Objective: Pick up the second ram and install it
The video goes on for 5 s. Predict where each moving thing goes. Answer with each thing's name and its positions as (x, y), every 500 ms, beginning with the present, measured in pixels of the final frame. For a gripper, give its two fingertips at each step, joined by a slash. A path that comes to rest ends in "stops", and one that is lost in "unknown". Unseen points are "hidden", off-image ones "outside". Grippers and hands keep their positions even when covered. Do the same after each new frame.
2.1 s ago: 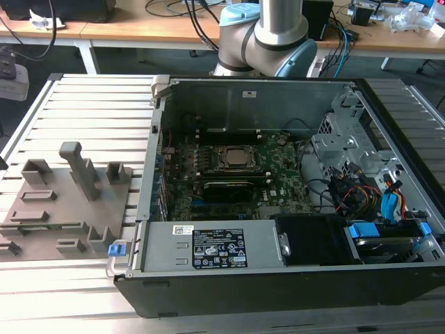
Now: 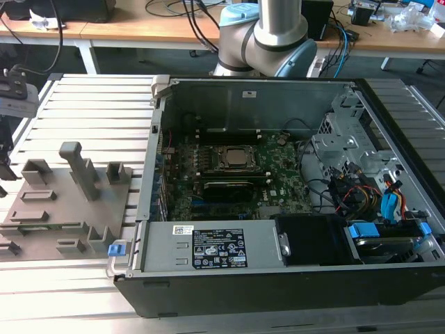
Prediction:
gripper: (8, 183)/outside (11, 186)/(2, 201) (13, 189)/(5, 203) (14, 190)/(6, 205) (15, 192)/(7, 206) (17, 194)/(9, 209) (19, 197)/(11, 211) (20, 199)/(13, 213) (21, 201)/(14, 215) stops

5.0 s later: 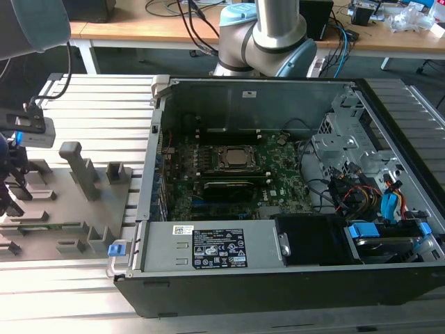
gripper: (23, 203)/(16, 217) (25, 205)/(18, 219) (26, 207)/(19, 221) (30, 210)/(23, 224) (32, 212)/(25, 226) (34, 216)/(28, 230) (37, 220)/(31, 234) (42, 224)/(37, 238) (43, 225)/(38, 238) (41, 230)/(40, 232) (41, 230)/(40, 232)

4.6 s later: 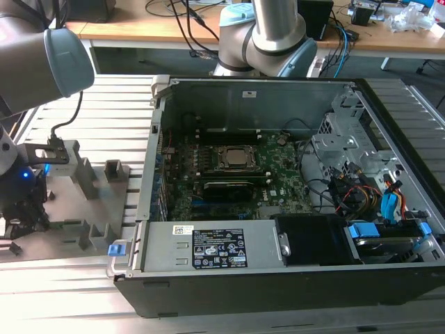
green RAM stick: (40, 225) (40, 225) (40, 225) (40, 225) (39, 224) (37, 223) (36, 222) (35, 221) (34, 220) (33, 218) (32, 216)
gripper: (41, 230)/(40, 232) (41, 230)/(40, 232) (41, 230)/(40, 232) (41, 230)/(40, 232) (39, 229)/(39, 231) (38, 227)/(37, 229) (37, 226)/(36, 228) (36, 225)/(35, 227) (35, 224)/(34, 226) (34, 222)/(33, 224) (33, 221)/(32, 223)

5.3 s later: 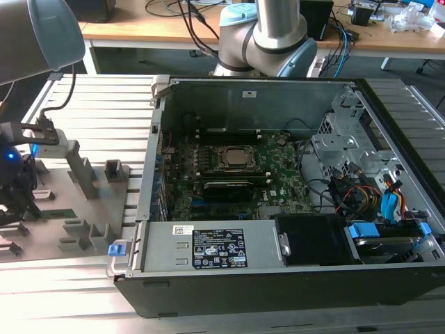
green RAM stick: (31, 215) (30, 213) (29, 211) (27, 209) (26, 207) (25, 205) (23, 203) (20, 200) (18, 197) (15, 194) (13, 191)
gripper: (31, 219)/(30, 221) (29, 217)/(29, 219) (28, 215)/(27, 217) (26, 213)/(25, 215) (25, 211)/(24, 213) (23, 209)/(22, 212) (21, 207)/(20, 209) (19, 205)/(18, 207) (17, 202)/(16, 204) (14, 199)/(13, 201) (12, 196)/(11, 198)

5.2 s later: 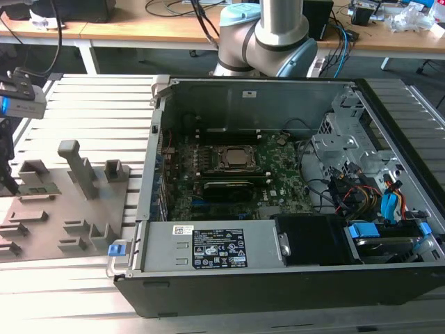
green RAM stick: (12, 190) (10, 188) (9, 185) (7, 183) (5, 180) (3, 177) (2, 175) (1, 171) (0, 166) (0, 161) (0, 154)
gripper: (11, 195)/(10, 197) (8, 191)/(7, 193) (6, 189)/(5, 191) (5, 188)/(4, 190) (3, 186)/(2, 188) outside outside outside outside outside outside

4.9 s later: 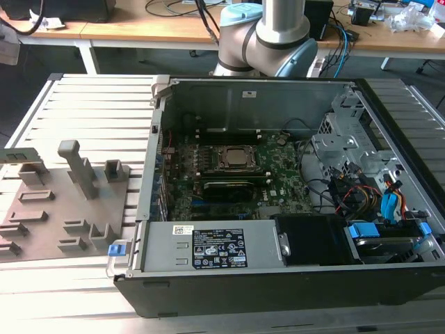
green RAM stick: (0, 157) (0, 144) (0, 133) (0, 108) (2, 108) (11, 108) (28, 109) (48, 109) (66, 109) (82, 109) (91, 109)
gripper: outside outside outside outside outside (3, 112)/(2, 114) (26, 112)/(25, 114) (49, 111)/(48, 113) (65, 111)/(65, 113) (83, 111)/(83, 113) (100, 111)/(100, 113)

